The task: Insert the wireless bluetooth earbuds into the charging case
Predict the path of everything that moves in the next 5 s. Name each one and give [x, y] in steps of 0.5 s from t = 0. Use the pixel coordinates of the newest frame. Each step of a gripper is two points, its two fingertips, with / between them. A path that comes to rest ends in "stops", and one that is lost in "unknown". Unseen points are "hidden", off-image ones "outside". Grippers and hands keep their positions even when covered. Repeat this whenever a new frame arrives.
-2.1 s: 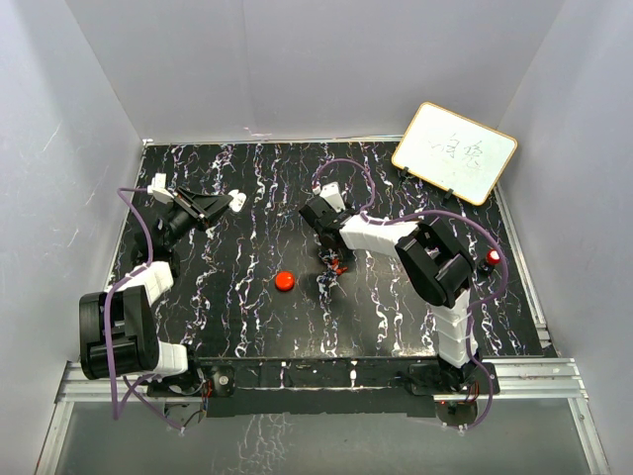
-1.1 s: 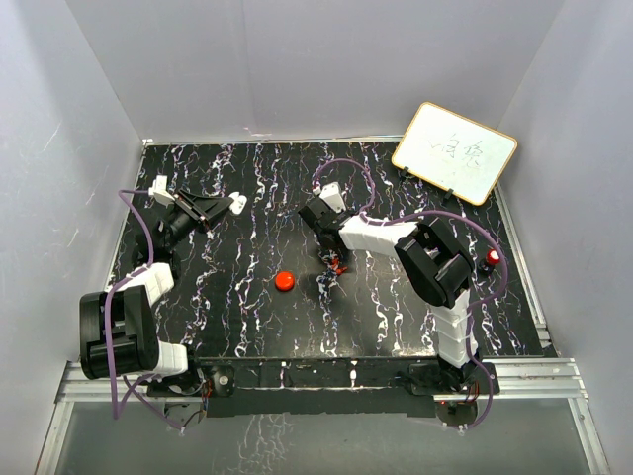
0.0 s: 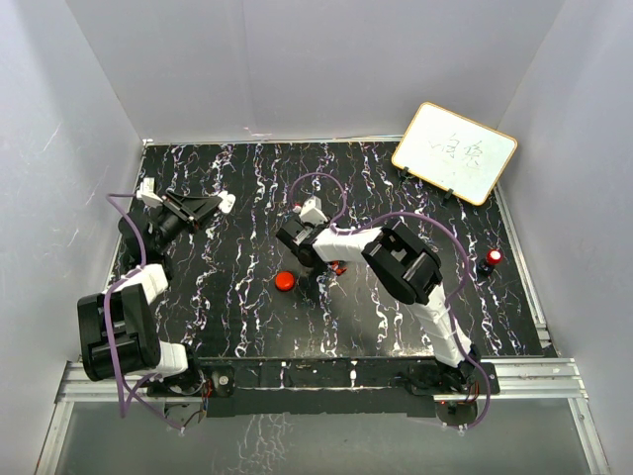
white earbud charging case: [226, 202] [226, 204] [226, 204] [226, 205] [226, 205] [226, 205] [226, 205] [226, 205] [224, 200] [218, 195] [215, 195]
robot's left gripper: [221, 201]/[221, 198] [221, 203]/[221, 199] [221, 203]/[221, 200] [221, 203]/[221, 200] [221, 204]/[221, 201] [221, 204]/[221, 201] [221, 204]/[221, 201] [221, 204]/[221, 200] [218, 199]/[218, 196] [213, 195]/[213, 192] [209, 194]/[208, 191]
robot's right gripper: [349, 238]/[351, 237] [336, 235]/[342, 233] [347, 235]/[356, 233] [352, 234]/[361, 233] [354, 234]/[358, 233] [352, 230]/[356, 229] [341, 232]/[344, 231] [339, 232]/[342, 230] [338, 232]/[340, 230] [335, 231]/[337, 228] [333, 231]/[335, 226]

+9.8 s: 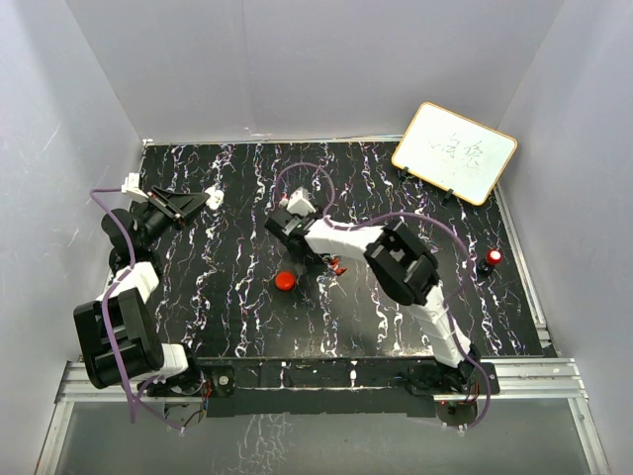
white earbud charging case: [214, 197] [231, 198] [244, 198] [249, 199] [253, 200] [254, 200] [255, 201] [257, 200] [268, 199] [281, 197] [293, 196]
robot's left gripper: [208, 197]/[208, 194] [219, 197]/[219, 194] [242, 198]/[243, 195] [246, 198]/[247, 195] [248, 199]/[249, 196] [249, 199]/[250, 196] [250, 199]/[251, 196] [252, 199]/[252, 196] [267, 198]/[267, 194] [283, 195]/[282, 190] [291, 194]/[290, 189]
robot's right gripper: [336, 233]/[342, 229] [349, 232]/[357, 230] [347, 234]/[357, 233] [346, 233]/[355, 232] [347, 233]/[356, 232] [348, 238]/[357, 236] [351, 238]/[357, 237] [352, 237]/[355, 236] [348, 201]/[351, 200] [321, 195]/[325, 194] [315, 182]/[319, 181]

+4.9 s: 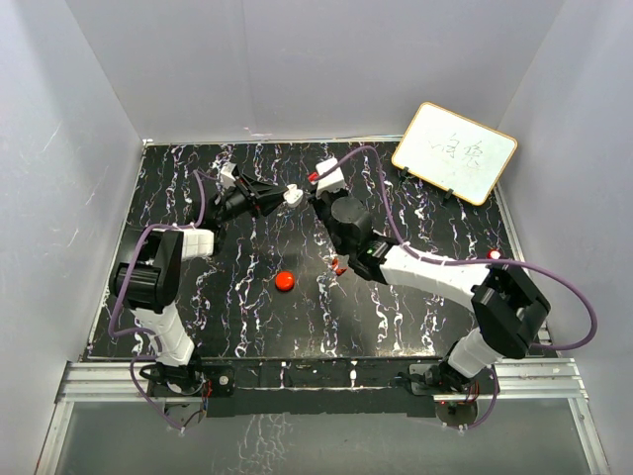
white earbud charging case: [293, 196] [298, 194] [300, 192] [302, 191] [304, 192] stops
robot's left gripper: [289, 194]/[289, 189] [294, 192]/[293, 187] [296, 191]/[295, 186] [299, 191]/[298, 186] [302, 192]/[301, 187] [304, 196]/[303, 191] stops
robot's right gripper: [317, 184]/[321, 182] [313, 187]/[317, 185] [306, 190]/[310, 187] [303, 194]/[307, 192] stops

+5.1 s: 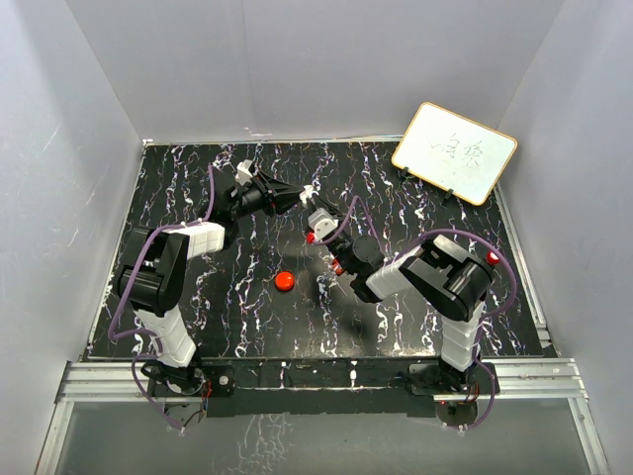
white earbud charging case: [308, 194] [308, 194] [309, 196] [310, 199] [311, 206] [311, 208] [312, 209] [313, 212] stops
robot's left gripper: [305, 195]/[305, 190] [305, 195]/[305, 190] [306, 192]/[305, 187] [307, 194]/[307, 190] [308, 205]/[309, 201] [308, 204]/[309, 200] [309, 207]/[309, 203] [310, 213]/[311, 209] stops
robot's right gripper: [306, 198]/[309, 195] [307, 199]/[310, 197] [301, 202]/[309, 196] [315, 171]/[333, 163] [332, 185]/[354, 180] [341, 214]/[362, 211] [330, 227]/[348, 224] [324, 224]/[341, 221] [320, 221]/[337, 218] [318, 215]/[335, 211] [318, 212]/[334, 208]

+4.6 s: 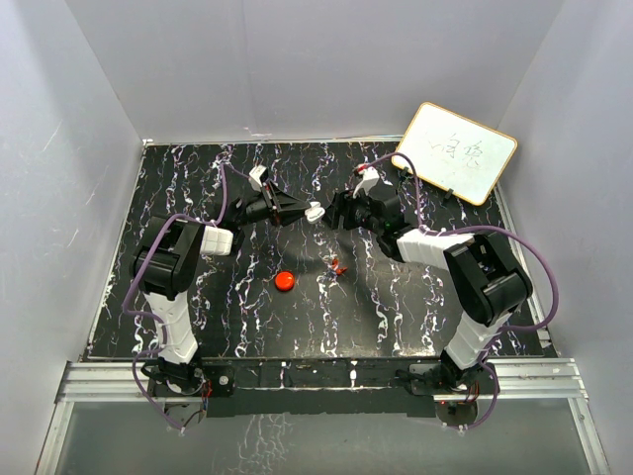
robot's left gripper: [312, 210]/[312, 206] [312, 211]/[312, 207] [309, 220]/[310, 216] [305, 222]/[307, 219] [301, 216]/[305, 212] [280, 215]/[300, 201] [246, 215]/[272, 204] [252, 239]/[280, 231] [260, 266]/[292, 264] [266, 274]/[299, 276] [266, 277]/[298, 284]
robot's right gripper: [318, 214]/[334, 211] [319, 212]/[334, 208] [335, 217]/[356, 216] [343, 216]/[373, 212] [345, 218]/[375, 214] [342, 221]/[372, 216] [336, 228]/[364, 223] [322, 247]/[346, 241] stops

